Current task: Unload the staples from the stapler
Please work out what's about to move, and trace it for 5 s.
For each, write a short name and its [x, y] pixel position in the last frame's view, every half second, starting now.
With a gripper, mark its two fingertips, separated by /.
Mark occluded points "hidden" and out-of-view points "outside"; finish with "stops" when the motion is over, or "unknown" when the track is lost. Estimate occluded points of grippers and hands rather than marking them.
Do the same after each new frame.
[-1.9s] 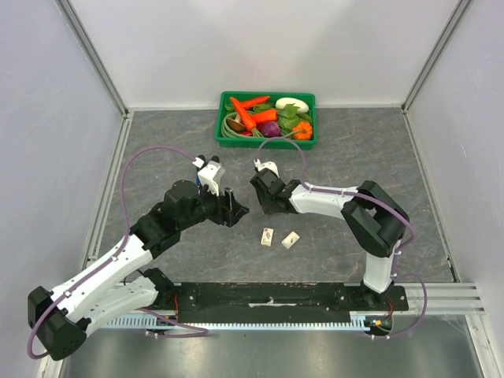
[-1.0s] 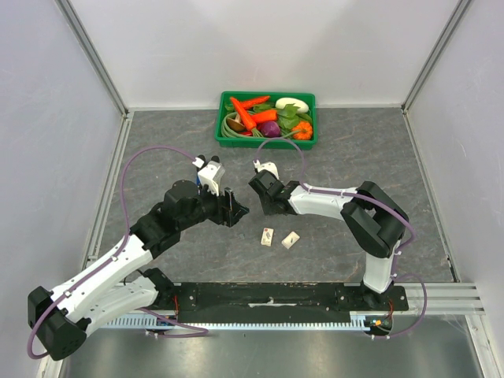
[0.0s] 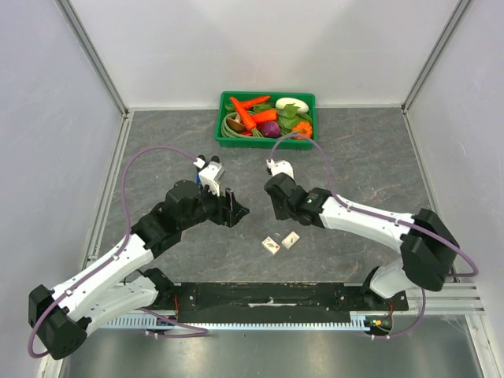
small staple strip: [277, 235] [252, 235] [242, 235] stops
robot's right gripper: [279, 208]/[281, 208] [278, 225]/[284, 223] [274, 232]/[283, 228] [272, 236]/[282, 230] [273, 234]/[279, 231] [275, 233]/[276, 232] [279, 229]/[280, 228] [285, 230]/[286, 230] [289, 236]/[290, 236] [288, 237]/[289, 237] [286, 240]/[289, 238]

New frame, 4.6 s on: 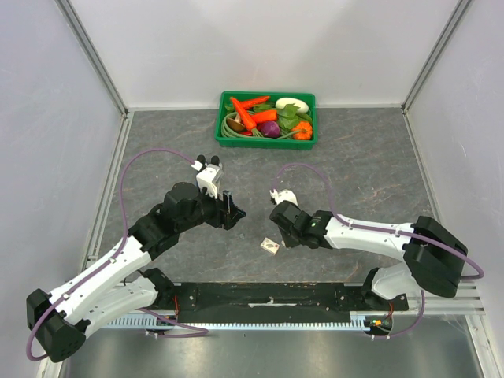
robot's left gripper: [229, 206]/[244, 212] [229, 206]/[244, 212] [229, 206]/[244, 212] [218, 205]/[233, 211] [202, 206]/[222, 212] [203, 203]/[222, 209] [203, 203]/[222, 210] [203, 203]/[223, 210] [206, 204]/[225, 211] stops
robot's right gripper: [287, 238]/[289, 237] [285, 240]/[289, 238] [274, 233]/[281, 230] [249, 239]/[258, 234] [238, 238]/[250, 232] [237, 235]/[246, 231] [241, 234]/[245, 232] [245, 233]/[247, 232] [262, 224]/[264, 223] [286, 227]/[288, 226] [293, 232]/[296, 231]

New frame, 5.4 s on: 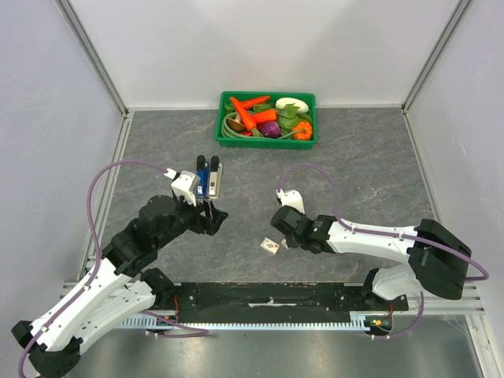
white staple box tray: [291, 240] [291, 240] [291, 240] [291, 240] [290, 240] [289, 240] [289, 240] [291, 240] [290, 248] [289, 254] [287, 252]
small staple strip: hidden hidden hidden hidden [290, 241] [289, 241] [288, 240] [290, 240] [289, 248] [289, 254] [287, 252]
robot's left gripper: [208, 206]/[227, 213] [208, 206]/[227, 213] [208, 206]/[227, 213] [214, 209]/[232, 216] [226, 220]/[242, 226] [235, 222]/[250, 227] [238, 223]/[253, 227] [241, 224]/[256, 228] [245, 228]/[259, 231] [246, 237]/[253, 239] [251, 236]/[257, 238]
robot's right gripper: [291, 235]/[294, 235] [291, 237]/[294, 237] [289, 238]/[294, 237] [290, 233]/[297, 230] [297, 228]/[302, 227] [294, 233]/[298, 232] [296, 235]/[297, 235] [299, 236]/[299, 236] [298, 247]/[298, 247] stops

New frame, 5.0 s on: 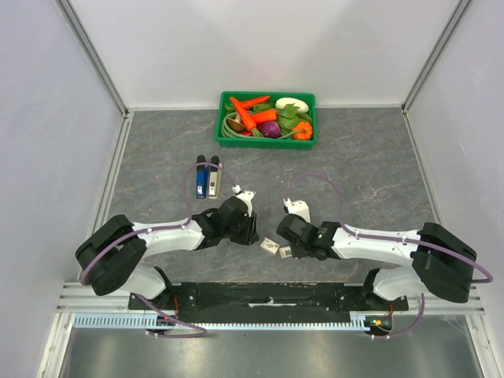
white staple box tray: [287, 252] [285, 250] [282, 245] [281, 244] [281, 244] [282, 245] [282, 246] [282, 246] [282, 246] [281, 246] hidden
robot's left gripper: [251, 236]/[257, 238] [254, 238]/[259, 240] [256, 241]/[260, 242] [257, 242]/[261, 243] [258, 242]/[262, 243] [258, 242]/[262, 244] [257, 244]/[261, 246] [261, 243]/[265, 245] [263, 244]/[266, 245] [266, 246]/[268, 247] [270, 245]/[272, 246]
robot's right gripper: [297, 248]/[297, 248] [294, 246]/[294, 246] [292, 240]/[292, 240] [292, 238]/[292, 238] [294, 240]/[294, 240] [295, 241]/[295, 241] [296, 241]/[296, 241] [296, 241]/[296, 241] [296, 241]/[296, 241] [294, 241]/[294, 241] [289, 242]/[289, 242]

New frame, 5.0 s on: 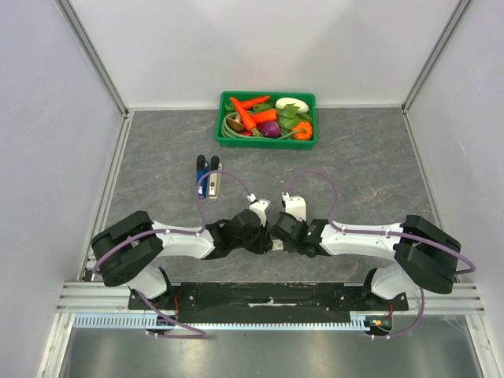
white staple box sleeve: [277, 245] [277, 246] [278, 246] [279, 246] [279, 246] [278, 246] [277, 246] [277, 246] [277, 246] hidden [269, 262]
robot's left gripper: [270, 245]/[272, 246] [256, 247]/[263, 250] [250, 249]/[258, 252] [257, 244]/[262, 246] [265, 244]/[265, 244] [267, 244]/[267, 244] [269, 245]/[269, 245] [268, 244]/[268, 244] [255, 238]/[259, 239] [240, 221]/[249, 224] [228, 219]/[237, 223]
robot's right gripper: [289, 242]/[289, 242] [289, 242]/[289, 242] [290, 242]/[291, 242] [294, 240]/[294, 240] [297, 242]/[297, 242] [291, 244]/[291, 244] [288, 244]/[288, 244] [288, 243]/[288, 243] [293, 240]/[297, 239] [276, 255]/[284, 251] [262, 261]/[273, 257]

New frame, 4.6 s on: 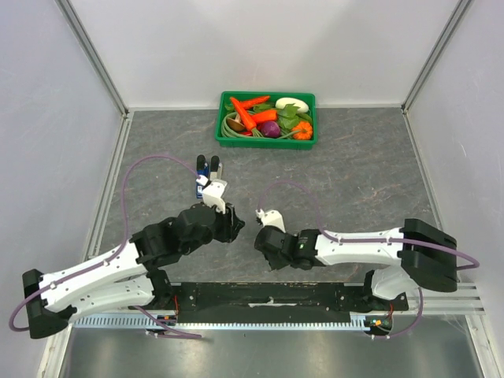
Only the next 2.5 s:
white staple box sleeve: hidden [269, 262] [276, 240] [291, 215] stops
robot's left gripper: [235, 219]/[243, 222] [227, 220]/[236, 224] [226, 223]/[236, 226] [229, 223]/[240, 227] [231, 204]/[249, 212] [225, 189]/[249, 201]
robot's right gripper: [268, 261]/[276, 257] [261, 259]/[274, 255] [272, 235]/[285, 234] [283, 209]/[298, 209] [275, 176]/[302, 173] [287, 170]/[315, 165]

